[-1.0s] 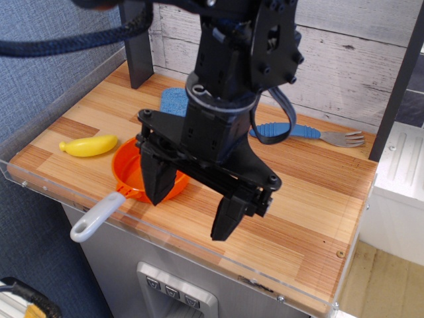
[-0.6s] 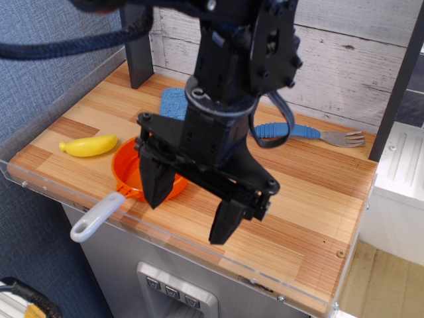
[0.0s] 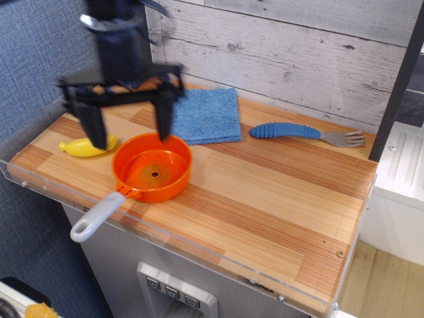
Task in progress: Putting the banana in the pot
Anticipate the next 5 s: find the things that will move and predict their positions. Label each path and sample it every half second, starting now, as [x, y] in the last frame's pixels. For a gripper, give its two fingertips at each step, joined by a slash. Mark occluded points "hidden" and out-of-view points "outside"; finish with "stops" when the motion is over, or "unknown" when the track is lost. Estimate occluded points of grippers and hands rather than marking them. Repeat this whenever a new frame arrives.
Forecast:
yellow toy banana: [89, 146] [89, 146] [89, 146] [89, 146] [89, 144] [91, 138] [85, 111] [110, 132] [132, 148] [145, 162] [146, 174]
black robot gripper: [101, 148]/[164, 140] [89, 134]/[131, 113] [76, 129]/[95, 101] [80, 158]/[93, 132] [81, 158]/[93, 136] [83, 151]/[90, 136] [76, 126]/[83, 109] [99, 147]/[109, 129] [120, 164]/[132, 146] [131, 175]/[146, 155] [129, 187]/[156, 158]

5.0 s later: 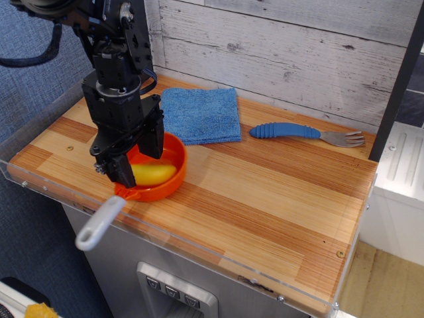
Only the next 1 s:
black robot gripper: [129, 187]/[156, 158] [123, 168]/[156, 137] [127, 145]/[175, 122]

